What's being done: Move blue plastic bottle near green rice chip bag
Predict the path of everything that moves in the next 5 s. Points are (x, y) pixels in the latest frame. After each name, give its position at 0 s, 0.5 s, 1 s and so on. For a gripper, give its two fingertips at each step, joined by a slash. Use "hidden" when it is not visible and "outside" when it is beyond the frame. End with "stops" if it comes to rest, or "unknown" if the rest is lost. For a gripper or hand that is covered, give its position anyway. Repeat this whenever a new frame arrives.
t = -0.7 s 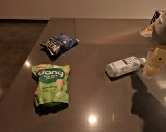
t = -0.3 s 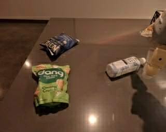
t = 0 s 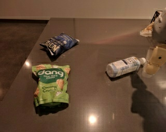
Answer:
blue-labeled plastic bottle: (125, 67) (125, 67) (125, 67) (125, 67) (124, 67) (122, 67) (120, 67) (111, 70) (103, 73) (95, 75) (91, 76)
robot gripper: (140, 34)/(146, 76) (130, 40)/(140, 77) (122, 47)/(137, 79) (120, 51)/(136, 79) (118, 54)/(132, 78) (117, 58)/(127, 76) (116, 61)/(122, 73) (107, 64)/(113, 77) (98, 66)/(104, 80) (90, 67)/(99, 84) (84, 62)/(102, 91)

